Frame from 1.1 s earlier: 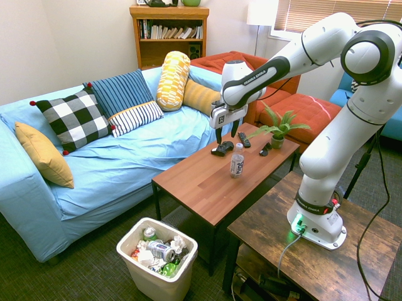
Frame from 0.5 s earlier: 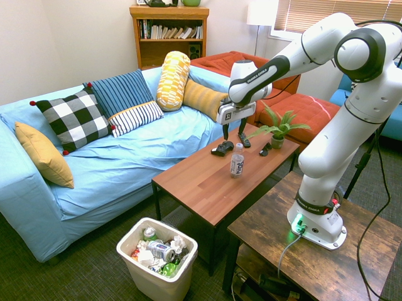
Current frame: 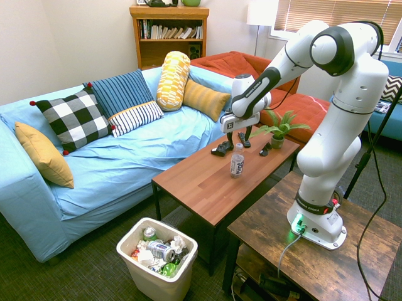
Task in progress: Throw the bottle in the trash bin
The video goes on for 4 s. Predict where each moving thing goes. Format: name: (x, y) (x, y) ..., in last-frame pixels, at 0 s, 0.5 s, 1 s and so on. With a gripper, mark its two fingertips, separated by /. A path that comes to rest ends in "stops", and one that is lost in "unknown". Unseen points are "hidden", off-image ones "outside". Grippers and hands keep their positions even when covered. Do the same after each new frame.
clear plastic water bottle: (237, 161) (237, 161) (237, 161) (237, 160) (221, 150) (185, 156) (157, 200) (147, 224) (146, 228)
robot gripper: (231, 147)/(246, 141) (232, 151)/(246, 146) (232, 153)/(246, 149) (234, 152)/(243, 149) (218, 141)/(226, 138) (182, 149)/(189, 144) (152, 194)/(159, 188) (139, 220)/(149, 212) (135, 224)/(148, 214)

